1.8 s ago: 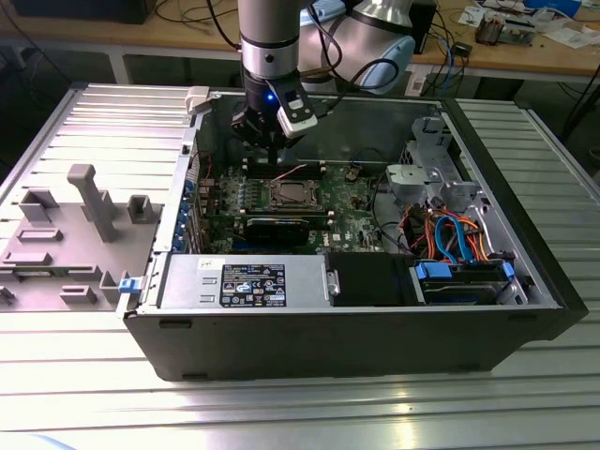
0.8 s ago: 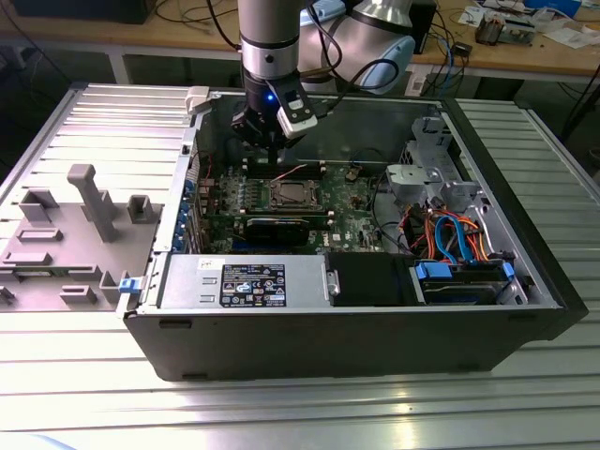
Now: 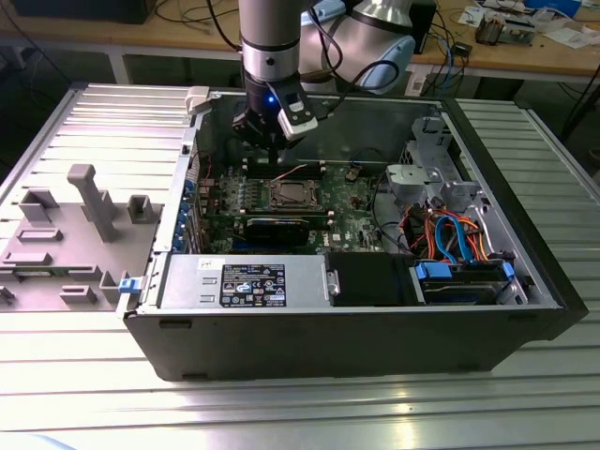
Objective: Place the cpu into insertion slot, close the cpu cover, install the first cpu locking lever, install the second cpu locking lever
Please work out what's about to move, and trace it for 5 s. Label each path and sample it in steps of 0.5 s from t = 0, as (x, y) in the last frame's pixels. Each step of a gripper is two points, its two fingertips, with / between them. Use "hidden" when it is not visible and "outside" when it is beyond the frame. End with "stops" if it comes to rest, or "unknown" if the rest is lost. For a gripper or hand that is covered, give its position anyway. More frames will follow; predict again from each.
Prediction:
gripper: (275, 166)/(275, 166) (277, 169)/(277, 169) (279, 170)/(279, 170) (282, 171)/(281, 171) (284, 171)/(284, 171) (286, 172)/(285, 172) (288, 173)/(287, 173) (291, 172)/(291, 172) (295, 172)/(294, 172) stops

